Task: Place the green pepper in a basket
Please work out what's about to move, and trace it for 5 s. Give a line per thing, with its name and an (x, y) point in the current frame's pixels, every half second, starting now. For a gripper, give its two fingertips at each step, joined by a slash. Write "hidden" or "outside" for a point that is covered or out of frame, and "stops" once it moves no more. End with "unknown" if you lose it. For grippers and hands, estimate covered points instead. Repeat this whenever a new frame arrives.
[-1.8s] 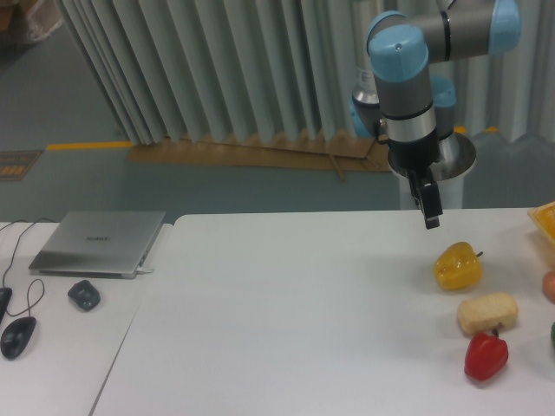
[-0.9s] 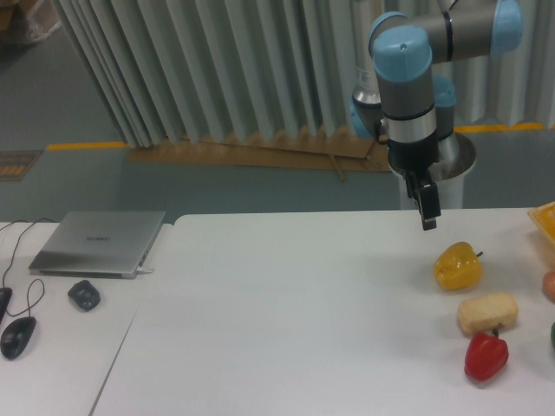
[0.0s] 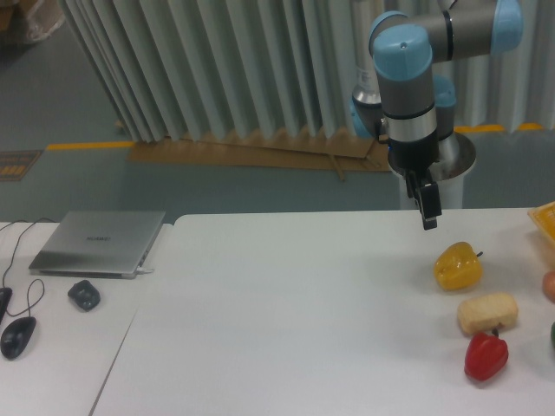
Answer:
gripper: (447, 224)/(431, 195) (450, 221)/(429, 194) (464, 226)/(439, 201) (485, 232)/(454, 209) (536, 251)/(490, 231) outside/(510, 259) outside/(553, 285) outside outside outside outside

